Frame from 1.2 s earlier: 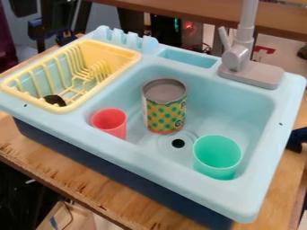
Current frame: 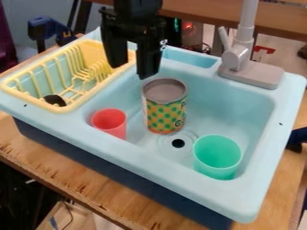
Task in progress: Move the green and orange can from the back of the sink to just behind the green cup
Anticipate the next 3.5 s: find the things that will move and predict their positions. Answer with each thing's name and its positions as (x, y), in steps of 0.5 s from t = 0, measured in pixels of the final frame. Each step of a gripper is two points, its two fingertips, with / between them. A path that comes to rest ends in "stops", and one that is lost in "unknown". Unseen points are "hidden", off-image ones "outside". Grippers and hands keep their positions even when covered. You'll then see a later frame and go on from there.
green and orange can: (165, 106) (165, 106) (165, 106) (165, 106) (165, 106) (165, 106) (171, 111) (192, 122)
black robot gripper: (118, 65)/(146, 77) (133, 73)/(161, 83) (139, 76)/(167, 83) (139, 78)/(166, 85) (136, 82)/(163, 90) (138, 89)/(165, 95) (146, 100)/(174, 101) (166, 100)/(193, 92)

